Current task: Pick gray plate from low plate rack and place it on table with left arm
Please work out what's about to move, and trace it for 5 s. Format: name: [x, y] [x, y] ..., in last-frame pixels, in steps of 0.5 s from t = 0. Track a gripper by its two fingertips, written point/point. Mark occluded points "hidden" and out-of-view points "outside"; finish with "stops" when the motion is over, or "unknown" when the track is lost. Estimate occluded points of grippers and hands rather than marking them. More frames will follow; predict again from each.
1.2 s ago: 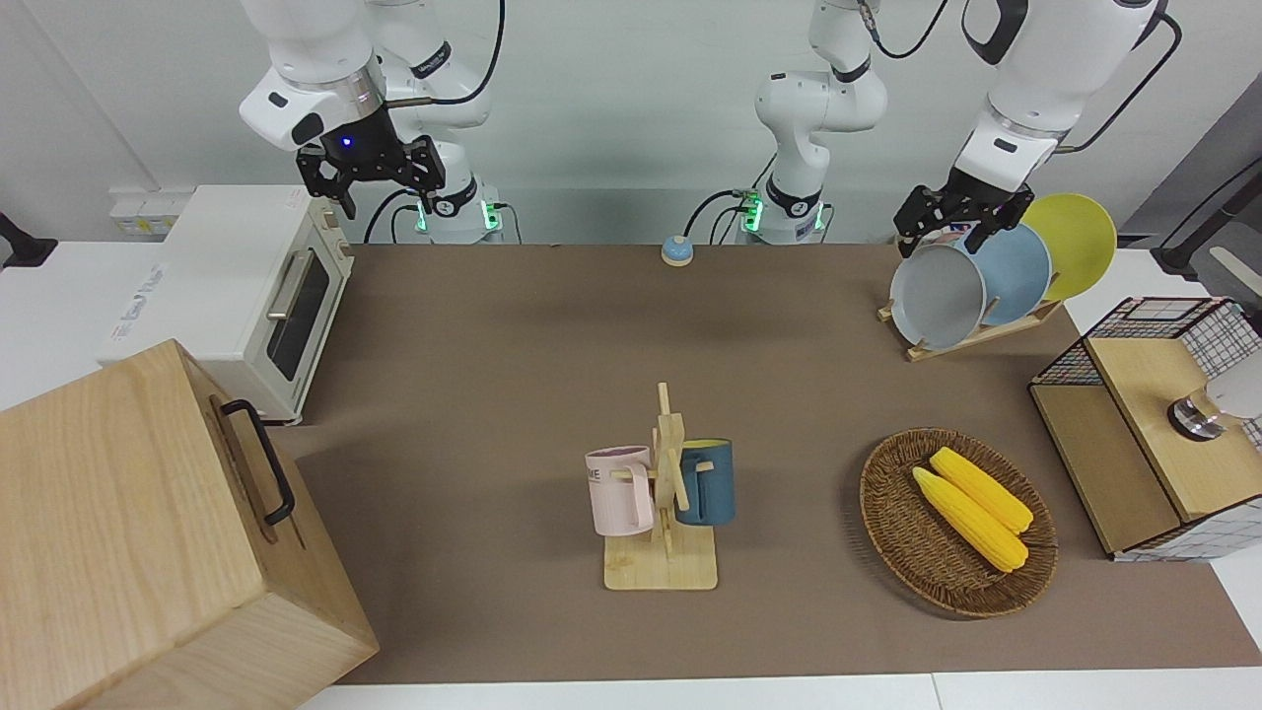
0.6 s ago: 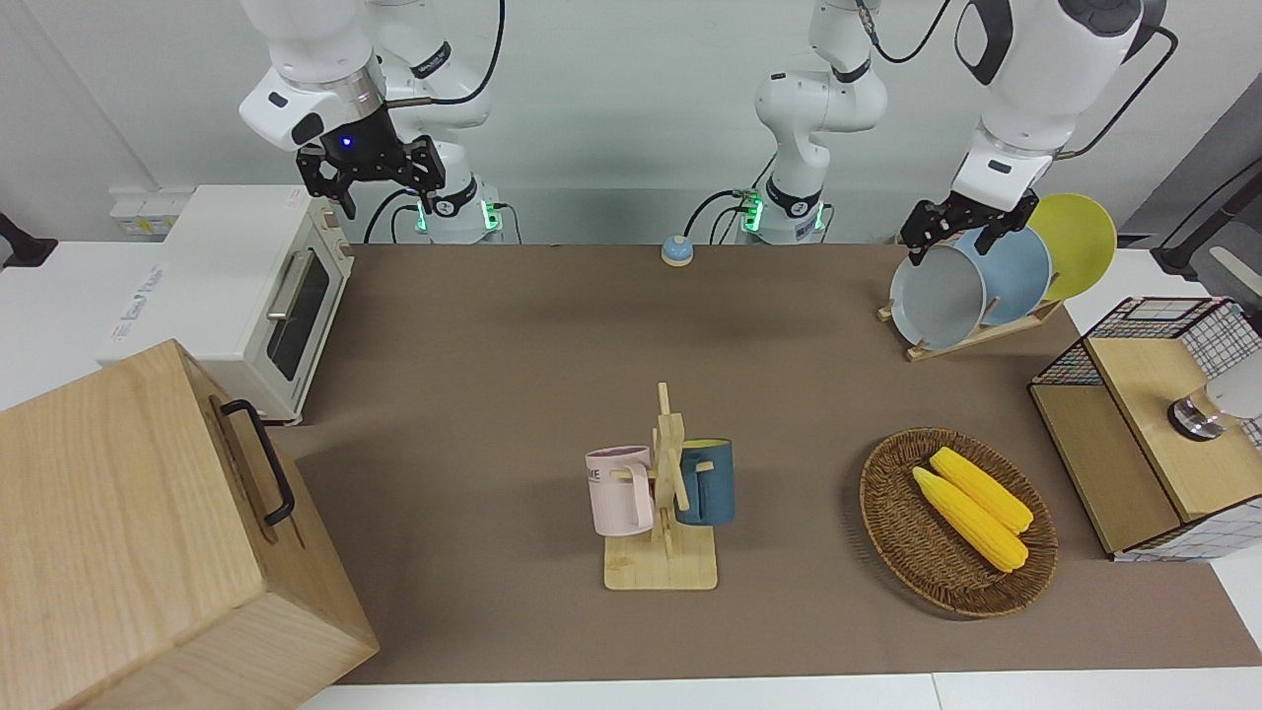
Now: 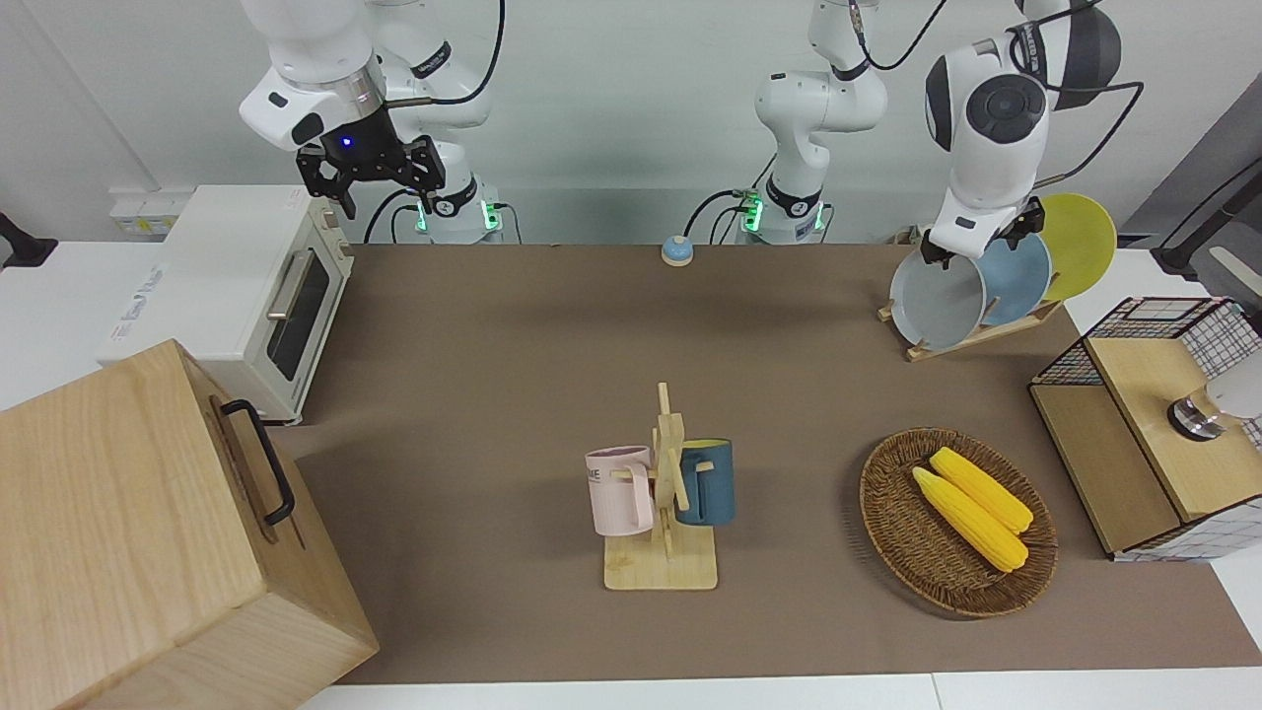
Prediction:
gray plate: [937, 298] [937, 298] [940, 295] [939, 288] [882, 285] [829, 292] [800, 314] [797, 330] [797, 341] stops
robot's left gripper: [947, 262]/[1009, 243] [953, 277]/[1002, 263] [971, 277]/[978, 274] [985, 260]/[993, 258] [937, 256]/[945, 254] [866, 274]/[872, 274] [835, 299]/[841, 299] [834, 309]/[857, 306] [835, 310]/[868, 304] [864, 303]/[917, 295] [895, 291]/[953, 282]

